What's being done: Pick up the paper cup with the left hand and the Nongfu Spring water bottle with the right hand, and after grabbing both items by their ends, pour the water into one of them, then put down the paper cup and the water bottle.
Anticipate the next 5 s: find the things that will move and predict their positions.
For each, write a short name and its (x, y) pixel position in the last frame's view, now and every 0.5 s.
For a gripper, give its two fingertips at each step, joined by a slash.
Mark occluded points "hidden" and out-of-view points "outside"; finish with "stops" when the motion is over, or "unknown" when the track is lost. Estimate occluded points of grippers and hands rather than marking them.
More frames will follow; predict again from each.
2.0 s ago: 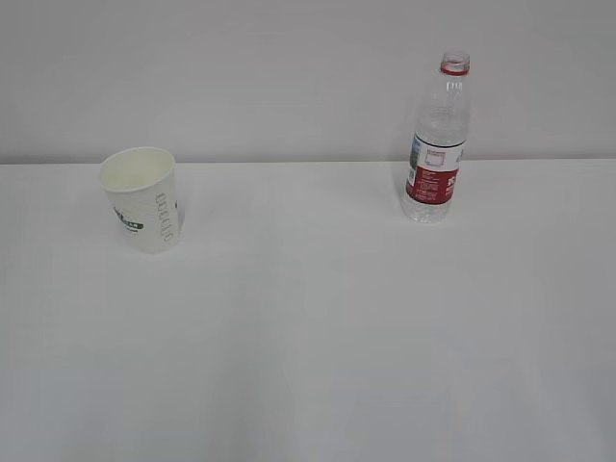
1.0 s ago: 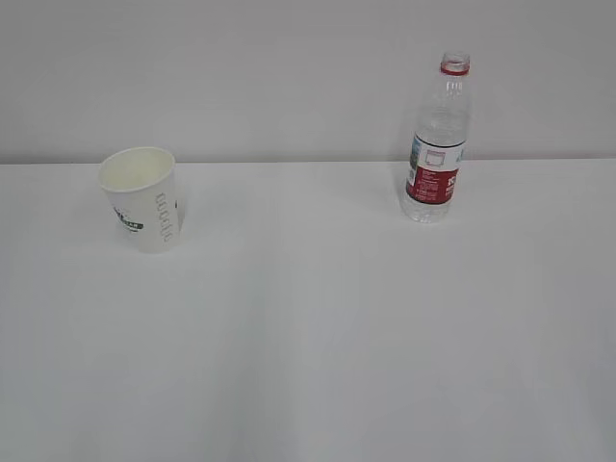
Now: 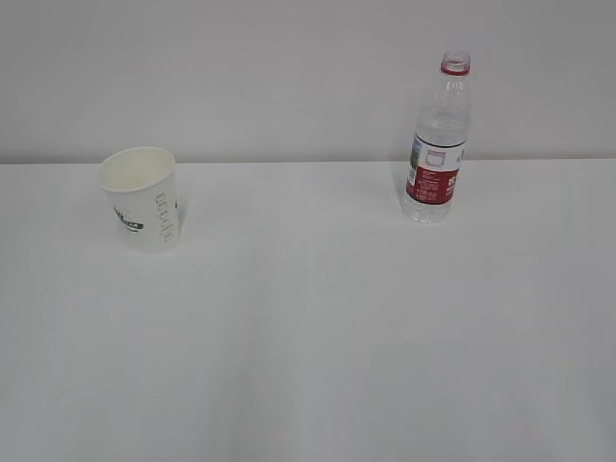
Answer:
robot's left gripper: outside outside outside outside outside outside outside outside outside outside outside/(10, 124)

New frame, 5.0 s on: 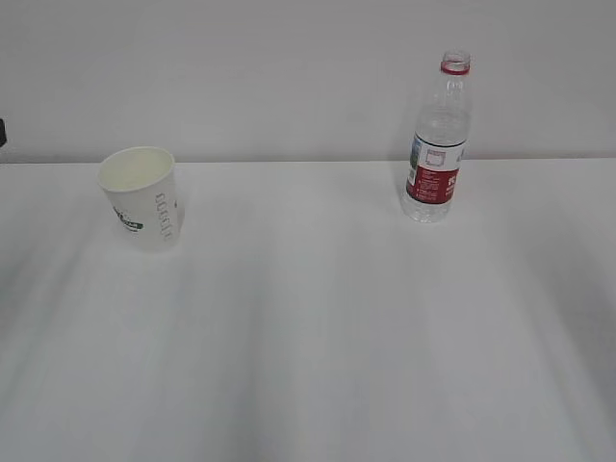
robot's left gripper: outside/(11, 125) outside/(36, 147) (11, 162)/(53, 163) (11, 206)/(52, 207) (39, 234)/(78, 238) (83, 281)/(117, 289) (89, 283)/(120, 292) (97, 257)/(127, 266) (102, 258)/(132, 268) (101, 257)/(134, 268) (105, 255)/(138, 266)
robot's right gripper: outside outside outside (575, 147)/outside (544, 193)/(597, 188) (534, 239)/(585, 235) (532, 246)/(582, 242) (525, 240)/(574, 234) (490, 213)/(534, 203) (471, 211)/(515, 200) (453, 197)/(493, 183)

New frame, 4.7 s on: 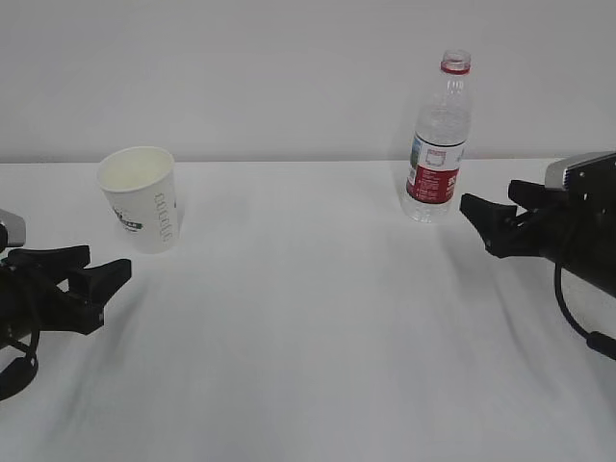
robot's left gripper: (101, 257)/(134, 268) (109, 252)/(145, 264) stops
robot's right gripper: (461, 203)/(502, 190) (445, 193)/(484, 177) (424, 196)/(460, 184) (422, 182)/(458, 172) (403, 181)/(440, 169) (401, 174)/(439, 163) (399, 167)/(436, 155) (390, 168)/(425, 156) (392, 166)/(425, 156) stops

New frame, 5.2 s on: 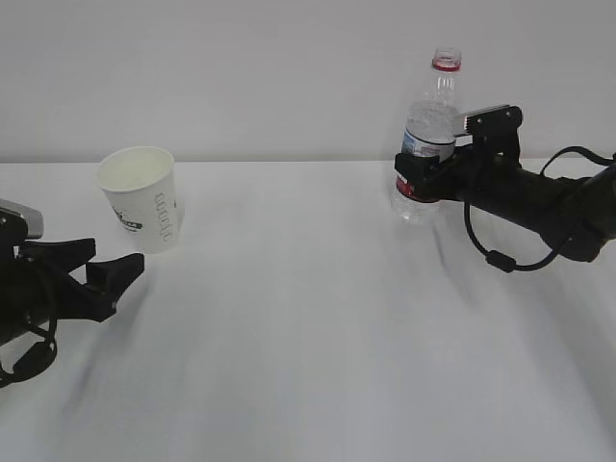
clear water bottle with red label: (428, 142) (431, 141) (435, 140) (438, 140) (457, 148) (483, 153) (526, 154) (582, 161) (613, 166) stops
robot's left gripper: (108, 250)/(147, 262) (105, 249)/(144, 260) (104, 249)/(144, 260) (104, 249)/(144, 260) (104, 249)/(144, 260) (104, 249)/(144, 260) (104, 249)/(144, 260) (101, 248)/(141, 258) (104, 248)/(143, 259) (108, 250)/(147, 262) (98, 237)/(146, 247)
robot's right gripper: (396, 164)/(422, 156) (397, 163)/(422, 156) (397, 166)/(423, 158) (408, 163)/(435, 153) (418, 175)/(447, 168) (444, 168)/(476, 161) (487, 179)/(524, 176) (537, 181)/(581, 179) (566, 178)/(614, 177) (565, 183)/(613, 182) (565, 183)/(613, 182)

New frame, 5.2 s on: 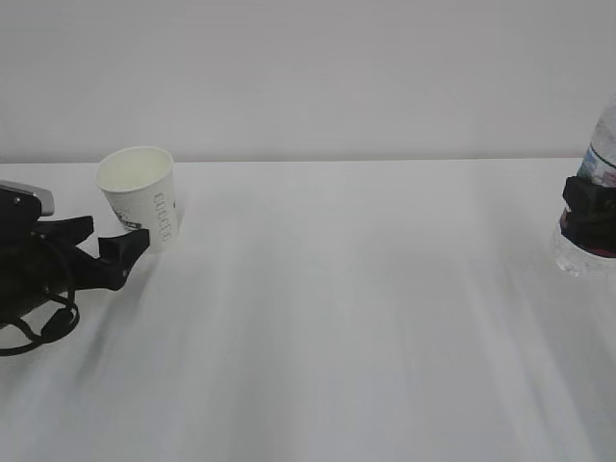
white paper cup: (142, 199) (143, 199) (144, 199) (146, 198) (150, 198) (155, 197) (160, 197) (165, 183) (187, 186) (234, 203) (301, 223)
robot's left gripper: (107, 227)/(154, 237) (124, 221)/(168, 230) (135, 223)/(177, 228) (143, 212)/(185, 218) (154, 205)/(194, 211) (157, 205)/(192, 209) (170, 209)/(201, 215) (183, 187)/(212, 197) (206, 193)/(230, 208) (259, 212)/(282, 231) (316, 238)/(338, 264)

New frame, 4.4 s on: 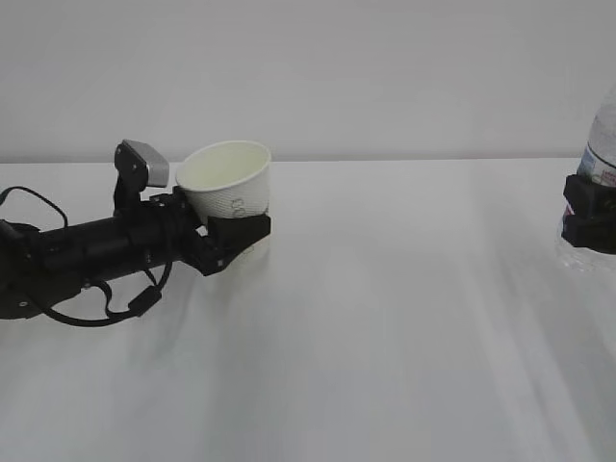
white paper cup: (226, 201) (293, 221) (360, 240) (415, 266) (447, 287) (463, 300) (475, 309) stops
clear water bottle with red label: (614, 165) (614, 169) (614, 174) (614, 183) (614, 189) (614, 195) (614, 201) (614, 206) stops
robot's left gripper: (250, 209)/(273, 227) (310, 235)/(333, 260) (374, 247)/(398, 278) (429, 277)/(457, 318) (453, 295)/(484, 340) (466, 306)/(498, 354) (478, 316)/(510, 367) stops
robot's right gripper: (566, 182)/(614, 177) (566, 182)/(614, 177) (566, 187)/(614, 182) (587, 196)/outside (600, 208)/outside (612, 213)/outside (611, 218)/outside (612, 222)/outside (613, 226)/outside stops

